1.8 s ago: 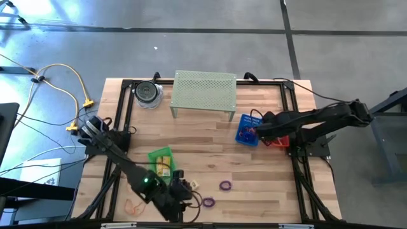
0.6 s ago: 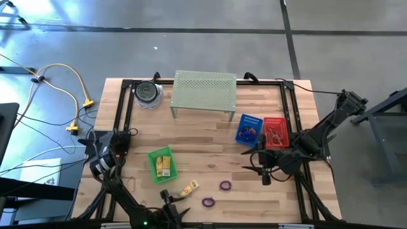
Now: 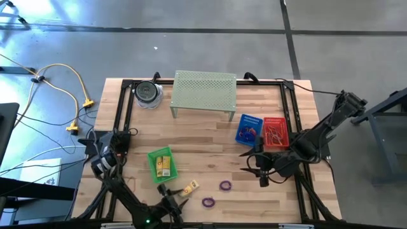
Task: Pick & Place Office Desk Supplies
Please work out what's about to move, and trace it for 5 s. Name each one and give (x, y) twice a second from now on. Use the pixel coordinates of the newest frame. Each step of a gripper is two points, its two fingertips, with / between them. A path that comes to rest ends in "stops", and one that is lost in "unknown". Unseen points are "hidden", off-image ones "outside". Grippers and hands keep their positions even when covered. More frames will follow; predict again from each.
yellow eraser: (189, 189) (189, 189) (189, 189) (192, 188) (194, 189) (174, 182) (163, 172) hidden hidden hidden hidden
robot's left gripper: (184, 190)/(188, 199) (183, 189)/(188, 198) (184, 188)/(188, 196) (186, 188)/(189, 193) (190, 190)/(193, 195) (180, 181)/(183, 185) (153, 178)/(157, 181) (156, 169)/(161, 171) (157, 165)/(162, 167) (156, 164)/(165, 167) (146, 179)/(154, 183)
robot's right gripper: (240, 168)/(239, 157) (238, 173)/(237, 162) (238, 174)/(236, 163) (239, 177)/(237, 165) (240, 178)/(237, 167) (240, 178)/(237, 167) (239, 178)/(237, 166) (230, 186)/(228, 175) (229, 190)/(226, 179) (232, 194)/(229, 183) (232, 193)/(229, 183)

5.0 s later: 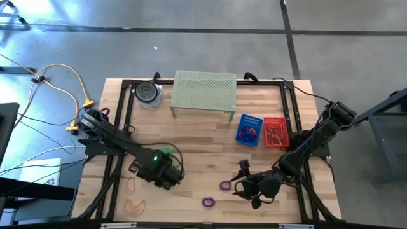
robot's left gripper: (146, 179)/(154, 183) (132, 192)/(140, 197) (135, 193)/(142, 198) (130, 189)/(136, 195) (135, 191)/(140, 198) (136, 192)/(141, 199) (143, 199)/(147, 206) (140, 200)/(143, 209) (142, 198)/(141, 207) stops

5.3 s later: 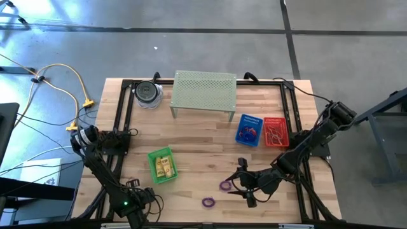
robot's left gripper: (139, 199)/(139, 201) (143, 197)/(143, 197) (164, 190)/(164, 190) (202, 177)/(202, 177) (208, 174)/(208, 174) (209, 172)/(209, 172) (209, 172)/(209, 172) (209, 173)/(209, 173) (210, 175)/(211, 178) (210, 177)/(211, 187) (213, 177)/(214, 186)
robot's right gripper: (228, 192)/(226, 181) (228, 193)/(226, 182) (229, 196)/(226, 185) (221, 185)/(222, 175) (212, 185)/(214, 174) (207, 182)/(208, 172) (204, 178)/(205, 169) (205, 173)/(205, 173) (205, 175)/(205, 175) (225, 172)/(225, 172) (252, 158)/(252, 158)

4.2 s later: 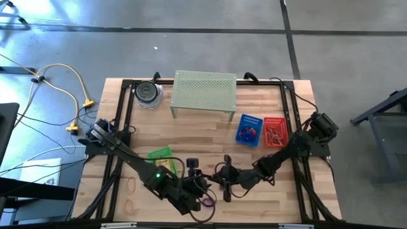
orange rubber band: (209, 177) hidden hidden hidden hidden hidden hidden hidden (273, 134) stops
robot's left gripper: (211, 176)/(212, 183) (210, 177)/(212, 187) (215, 175)/(216, 184) (214, 181)/(216, 190) (212, 182)/(215, 191) (212, 180)/(214, 189) (210, 180)/(212, 189) (203, 193)/(204, 203) (199, 203)/(201, 213) stops
robot's right gripper: (207, 179)/(207, 179) (239, 165)/(239, 165) (265, 146)/(265, 146) (278, 133)/(278, 133) (274, 132)/(274, 132) (276, 131)/(277, 130) (275, 131)/(279, 126) (253, 146)/(255, 141) (231, 190)/(229, 183) (223, 191)/(220, 179) (224, 184)/(222, 173)

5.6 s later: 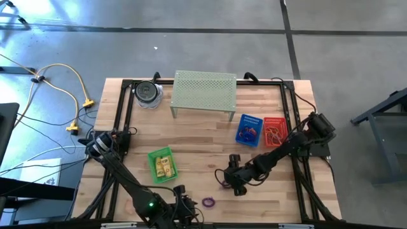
purple tape roll: (227, 184) (227, 184) (229, 180) hidden hidden hidden (247, 132) stops
robot's left gripper: (198, 204)/(199, 214) (203, 197)/(204, 207) (203, 197)/(205, 206) (203, 197)/(205, 206) (201, 194)/(203, 204) (201, 190)/(203, 199) (183, 181)/(186, 189) (149, 194)/(152, 202) (136, 188)/(138, 195) (127, 169)/(129, 173) (131, 173)/(133, 176)
robot's right gripper: (229, 180)/(228, 170) (230, 177)/(229, 174) (232, 171)/(231, 170) (252, 140)/(252, 140) (253, 126)/(253, 126) (250, 126)/(252, 120) (249, 132)/(252, 123) (236, 170)/(238, 160) outside/(225, 217) (217, 228)/(213, 215) (212, 222)/(209, 209)

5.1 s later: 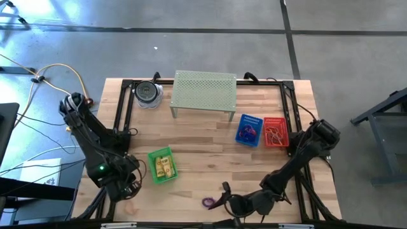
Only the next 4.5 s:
robot's left gripper: (132, 175)/(134, 178) (130, 177)/(133, 180) (131, 183)/(134, 188) (134, 186)/(139, 191) (130, 190)/(133, 196) (132, 194)/(135, 199) (133, 193)/(136, 199) (130, 191)/(132, 197) (130, 187)/(132, 194) (131, 187)/(132, 194)
robot's right gripper: (212, 223)/(208, 210) outside/(211, 226) outside outside outside outside outside outside outside/(211, 228) outside/(209, 225)

